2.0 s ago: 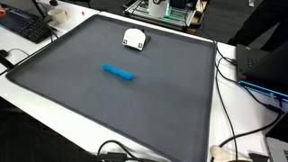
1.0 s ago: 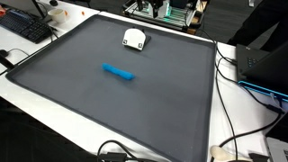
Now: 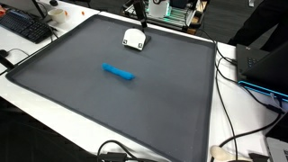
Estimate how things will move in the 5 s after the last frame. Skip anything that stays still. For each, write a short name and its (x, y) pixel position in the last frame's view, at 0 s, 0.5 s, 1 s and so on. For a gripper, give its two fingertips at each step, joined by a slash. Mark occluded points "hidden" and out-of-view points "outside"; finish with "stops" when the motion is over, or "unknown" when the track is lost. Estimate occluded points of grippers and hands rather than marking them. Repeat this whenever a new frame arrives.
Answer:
white dough scraper: (134, 39) (134, 39) (134, 39) (134, 39) (133, 39) (131, 38) (128, 37) (124, 35) (126, 44) (124, 52) (123, 60)
gripper: (145, 21)/(145, 27) (143, 24)/(138, 31) (142, 27)/(137, 34) (140, 30)/(135, 37) (138, 35)/(136, 37) (135, 36)/(135, 37) (131, 35)/(130, 35) (127, 32)/(127, 32) (129, 41)/(130, 42) (126, 51)/(127, 51) (126, 53)/(127, 54)

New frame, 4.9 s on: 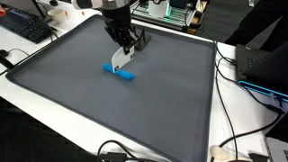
white dough scraper: (123, 58) (123, 64) (123, 69) (122, 72) (122, 74) (122, 75) (122, 74) (121, 73) stops
gripper: (125, 53)/(126, 53) (127, 57)/(128, 58) (125, 63)/(126, 63) (125, 65)/(126, 66) stops

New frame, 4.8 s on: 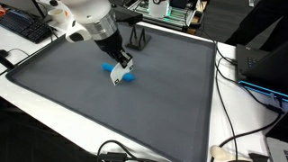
white dough scraper: (122, 72) (120, 71) (115, 66) (111, 62) (112, 63) (114, 64) (115, 65) (116, 67) (116, 68) stops
gripper: (123, 66)/(124, 66) (123, 66)/(123, 66) (118, 60)/(119, 61) (113, 56)/(114, 57) (115, 58)/(115, 58) (116, 58)/(117, 59) (117, 60)/(118, 60) (118, 61)/(119, 62) (118, 63)/(119, 63) stops

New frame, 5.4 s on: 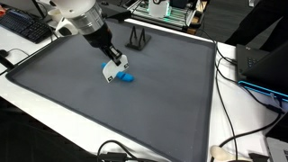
white dough scraper: (115, 69) (116, 69) (116, 68) (113, 66) (110, 64) (107, 63) (109, 65) (110, 66) (110, 67) stops
gripper: (117, 64)/(118, 64) (118, 64)/(118, 64) (118, 64)/(118, 64) (116, 62)/(117, 62) (112, 59)/(113, 59) (109, 58)/(110, 59) (111, 60)/(111, 61) (112, 61)/(112, 61) (112, 62)/(113, 62) (113, 62)/(114, 63) (115, 63)/(115, 63)

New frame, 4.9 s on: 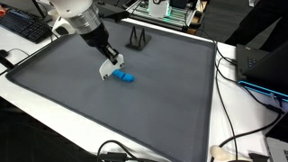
white dough scraper: (112, 67) (114, 67) (115, 67) (109, 63) (103, 60) (104, 61) (106, 62) stops
gripper: (114, 63)/(115, 63) (117, 63)/(118, 63) (118, 62)/(118, 63) (112, 58)/(113, 59) (104, 54)/(105, 55) (107, 56)/(108, 56) (108, 57)/(109, 57) (109, 59)/(110, 59) stops

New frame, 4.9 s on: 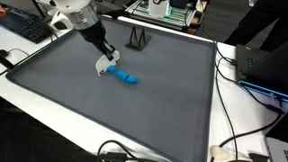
white dough scraper: (108, 63) (108, 63) (110, 63) (110, 61) (106, 52) (104, 34) (113, 23) (126, 22) (134, 27) (135, 32) (133, 35)
gripper: (110, 59)/(111, 59) (110, 59)/(111, 59) (113, 59)/(114, 59) (112, 58)/(113, 58) (108, 47)/(108, 48) (108, 30)/(109, 31) (116, 20)/(117, 20) (129, 19)/(129, 20) (138, 25)/(138, 25) (138, 30)/(138, 31) (136, 33)/(135, 33)

